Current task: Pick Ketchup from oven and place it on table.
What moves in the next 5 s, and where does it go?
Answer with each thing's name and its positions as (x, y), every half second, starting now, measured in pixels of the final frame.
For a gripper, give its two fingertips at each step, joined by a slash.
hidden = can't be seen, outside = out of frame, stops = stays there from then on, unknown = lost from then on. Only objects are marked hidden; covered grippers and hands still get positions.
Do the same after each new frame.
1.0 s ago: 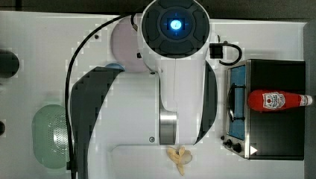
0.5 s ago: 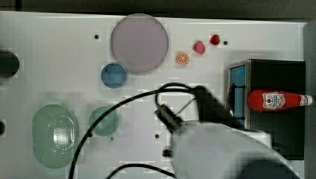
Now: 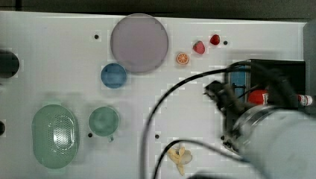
red ketchup bottle: (277, 100) (277, 100) (277, 100) (277, 100) (280, 102) (283, 102) (286, 99) (259, 88) (212, 76) hidden hidden
gripper: (237, 127)/(216, 94) (270, 125)/(260, 94) (305, 122)/(301, 94) (284, 117)/(283, 91) (273, 113)/(273, 89) (281, 112)/(281, 94) (286, 107)/(283, 87) (258, 95)/(249, 72) (205, 76)/(188, 56) (170, 95)/(156, 83) (176, 116)/(165, 105)

